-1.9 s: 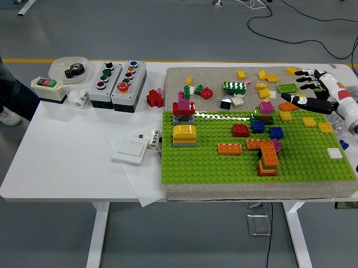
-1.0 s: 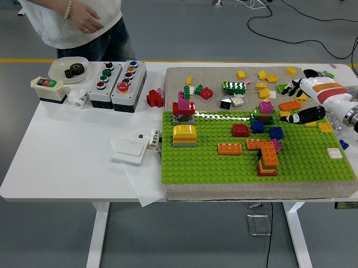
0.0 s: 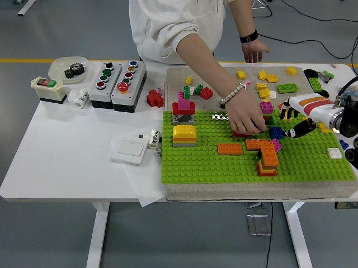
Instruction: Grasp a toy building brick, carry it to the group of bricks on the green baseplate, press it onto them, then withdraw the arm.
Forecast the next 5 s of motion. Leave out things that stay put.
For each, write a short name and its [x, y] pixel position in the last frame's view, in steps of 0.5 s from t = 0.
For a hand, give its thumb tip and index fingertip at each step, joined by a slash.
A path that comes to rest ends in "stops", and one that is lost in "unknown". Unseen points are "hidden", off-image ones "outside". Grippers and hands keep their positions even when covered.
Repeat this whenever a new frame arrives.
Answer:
blue square brick: [276, 133] [276, 133] [278, 133] hidden [284, 127] [292, 128] stops
pink square brick: [275, 146] [275, 146] [279, 143] [290, 141] [291, 142] [291, 143] [291, 143] [291, 143] [291, 143] [291, 143] [228, 130]
white and black robot hand: [282, 133]/[281, 118] [281, 134]/[280, 119] [286, 131]/[286, 117] [289, 127]/[291, 114] [296, 125]/[298, 112] [299, 130]/[302, 116] [300, 130]/[302, 117] [296, 130]/[297, 116] [291, 130]/[292, 116] [291, 131]/[292, 115] [296, 125]/[298, 109]
human hand with bead bracelet on the left: [262, 122]/[265, 130] [274, 133]/[271, 141] [277, 134]/[278, 144] [284, 136]/[289, 149] [283, 127]/[287, 137] [292, 122]/[294, 131] [295, 105]/[293, 115] [285, 83]/[285, 91] [275, 117]/[273, 127] [289, 136]/[289, 148] [228, 122]/[223, 133]
human hand with black watch on the right: [247, 62]/[251, 64] [250, 65]/[268, 66] stops

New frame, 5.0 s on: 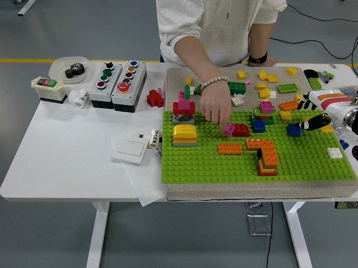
white and black robot hand: [296, 125]/[298, 109] [293, 132]/[293, 114] [295, 134]/[294, 116] [294, 138]/[293, 119] [293, 141]/[293, 122] [292, 142]/[292, 124] [292, 141]/[294, 127] [293, 140]/[295, 128] [293, 140]/[295, 128] [289, 139]/[292, 127] [288, 133]/[290, 121]
human hand with bead bracelet on the left: [228, 122]/[223, 133] [291, 106]/[290, 137] [285, 98]/[286, 133] [243, 56]/[246, 73] [170, 47]/[159, 53] [145, 64]/[129, 60] [143, 67]/[126, 61] stops

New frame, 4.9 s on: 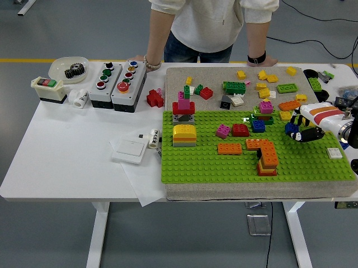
blue square brick: [291, 129] [286, 118] [274, 128] [271, 138] [270, 142] stops
white and black robot hand: [289, 135]/[291, 123] [284, 126]/[285, 112] [275, 137]/[271, 121] [272, 147]/[268, 131] [271, 151]/[267, 135] [270, 153]/[266, 137] [269, 153]/[265, 137] [270, 153]/[266, 137] [271, 154]/[267, 136] [271, 153]/[264, 130] [258, 158]/[255, 133]
human hand with black watch on the right: [250, 65]/[270, 66] [250, 65]/[270, 66] [250, 65]/[270, 66] [250, 65]/[270, 66] [250, 65]/[270, 66] [263, 58]/[278, 60] [292, 89]/[309, 96] [289, 136]/[297, 153] [277, 154]/[276, 174] stops

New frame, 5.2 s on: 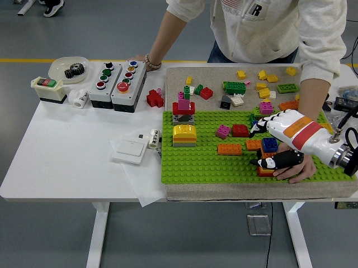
white and black robot hand: [250, 162]/[249, 137] [253, 162]/[255, 139] [259, 162]/[261, 140] [261, 164]/[265, 142] [263, 164]/[267, 142] stops
human hand with black watch on the right: [276, 155]/[274, 174] [276, 155]/[274, 174] [277, 156]/[274, 174] [277, 156]/[274, 174] [277, 156]/[274, 174] [277, 156]/[274, 174] [277, 156]/[274, 174] [277, 156]/[274, 175] [277, 156]/[279, 177] stops

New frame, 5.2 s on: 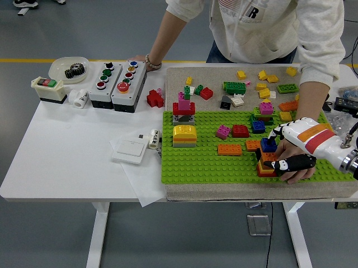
white and black robot hand: [263, 163]/[268, 142] [262, 161]/[267, 139] [260, 168]/[262, 146] [259, 169]/[261, 148] [259, 168]/[262, 147] [260, 168]/[263, 148] [259, 163]/[263, 142] [259, 138]/[264, 118] [269, 94]/[274, 66] [323, 46]/[306, 36] [353, 28]/[326, 26]
human hand with bead bracelet on the left: [143, 68]/[126, 61] [143, 68]/[126, 61] [143, 68]/[126, 61] [143, 68]/[126, 61] [143, 68]/[127, 61] [145, 65]/[130, 63] [130, 36]/[120, 39] [106, 20]/[97, 27] [92, 28]/[84, 35] [60, 16]/[55, 20] outside
human hand with black watch on the right: [275, 155]/[280, 178] [276, 155]/[279, 176] [276, 155]/[278, 172] [276, 156]/[278, 170] [281, 152]/[286, 167] [282, 94]/[286, 104] [235, 52]/[240, 55] [185, 45]/[189, 48] [178, 38]/[182, 42] [93, 17]/[90, 24] outside

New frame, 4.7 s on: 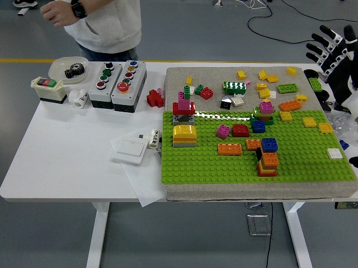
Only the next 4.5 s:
white and black robot hand: [348, 26]/[321, 27] [356, 30]/[329, 25] [357, 31]/[331, 25] [357, 31]/[332, 25] [357, 31]/[332, 26] [357, 34]/[328, 29] [357, 36]/[327, 32] [357, 36]/[329, 31] [357, 36]/[331, 31] [357, 36]/[333, 32]

